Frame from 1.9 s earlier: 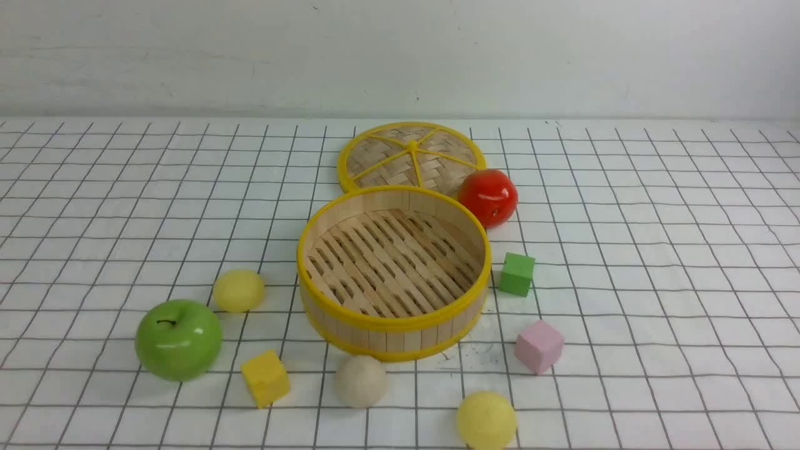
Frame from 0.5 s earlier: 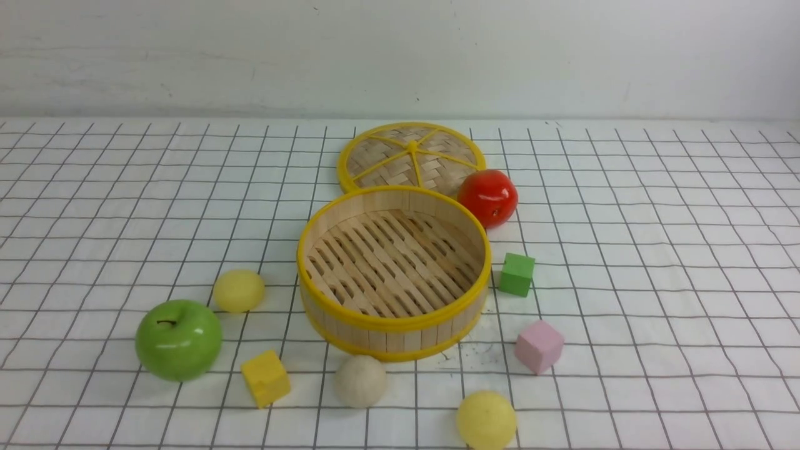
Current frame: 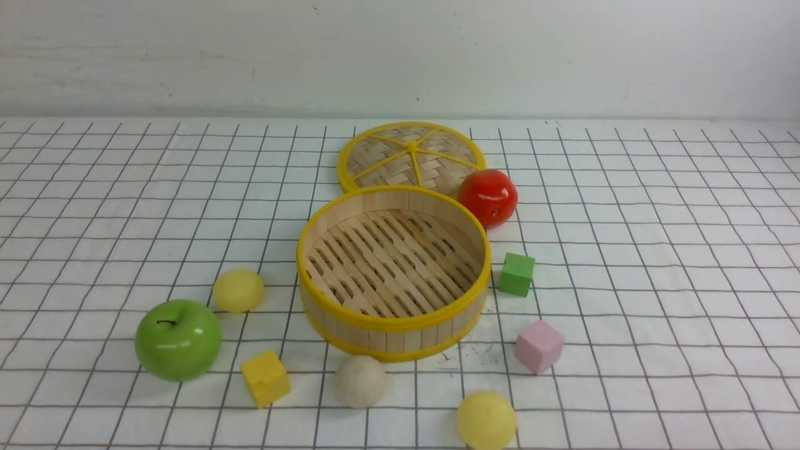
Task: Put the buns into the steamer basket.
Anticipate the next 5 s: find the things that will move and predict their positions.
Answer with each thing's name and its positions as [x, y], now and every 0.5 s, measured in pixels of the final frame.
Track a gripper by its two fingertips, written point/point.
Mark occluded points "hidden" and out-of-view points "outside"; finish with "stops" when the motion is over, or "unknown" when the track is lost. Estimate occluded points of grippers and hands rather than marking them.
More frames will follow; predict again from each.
yellow bun: [486, 420] [486, 420] [486, 420] [486, 420] [486, 420] [486, 421] [486, 424] [485, 416] [430, 201] [428, 257] [434, 263]
robot's right gripper: outside outside outside [728, 262]/[756, 264] [502, 365]/[522, 355] [473, 403]/[493, 389] [474, 421]/[491, 410] [482, 407]/[483, 406] [431, 193]/[433, 192] [421, 246]/[431, 240] [467, 164]/[500, 146]

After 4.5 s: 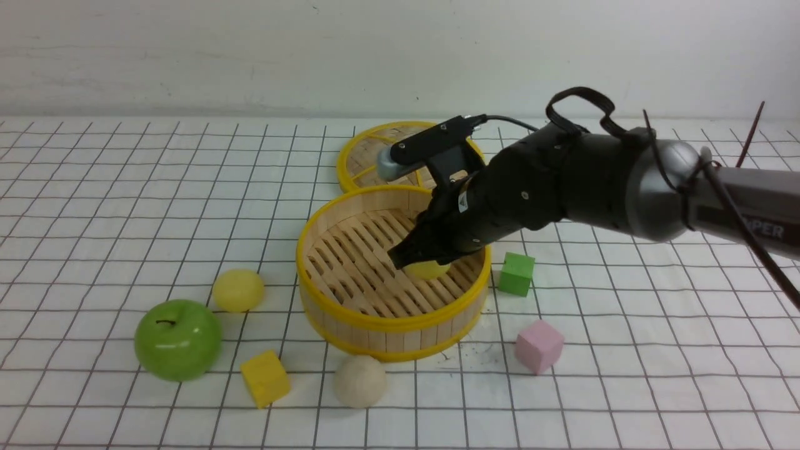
yellow bun: [428, 257] [434, 263] [441, 269] [448, 275] stops
robot's right gripper: [421, 246]/[431, 240] [467, 164]/[500, 146] [767, 9]/[767, 9] [776, 243]/[777, 242] outside outside outside outside stops

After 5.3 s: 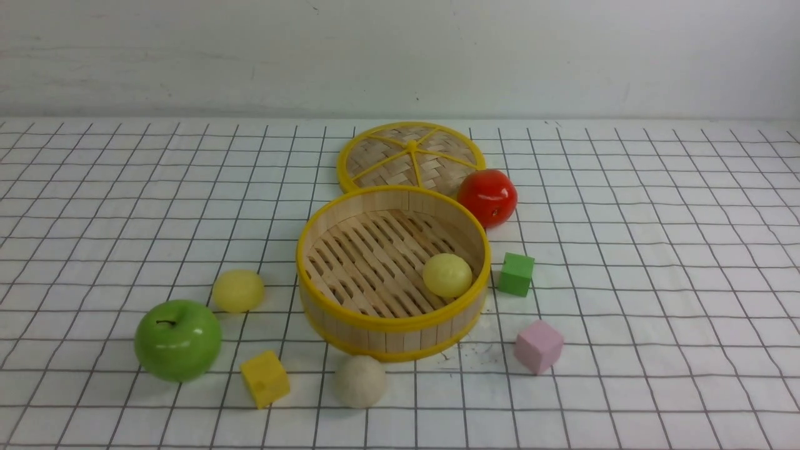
yellow bun: [239, 290] [239, 290] [239, 290] [239, 292] [239, 295] [249, 294] [287, 281] [325, 267] [352, 257] hidden hidden
robot's left gripper: outside [22, 270]/[54, 257] [150, 252]/[177, 249] [224, 259]/[246, 262] [230, 284]/[252, 287] [239, 282]/[239, 282] [257, 220]/[257, 220] [356, 221]/[356, 221] [342, 241]/[352, 241] [285, 254]/[322, 255] [342, 345]/[381, 353]

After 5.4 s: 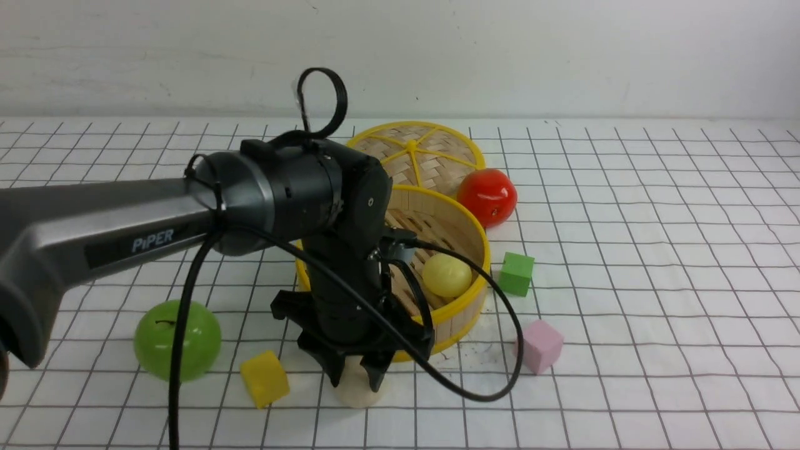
white bun: [358, 382] [359, 380] [368, 328] [399, 291] [394, 297] stops
robot's left gripper: [341, 371]/[378, 382] [353, 372]/[362, 375] [366, 315]/[367, 315] [398, 285]/[399, 286] [377, 281]/[406, 288] [257, 158]/[302, 165] outside/[3, 310] outside outside outside outside

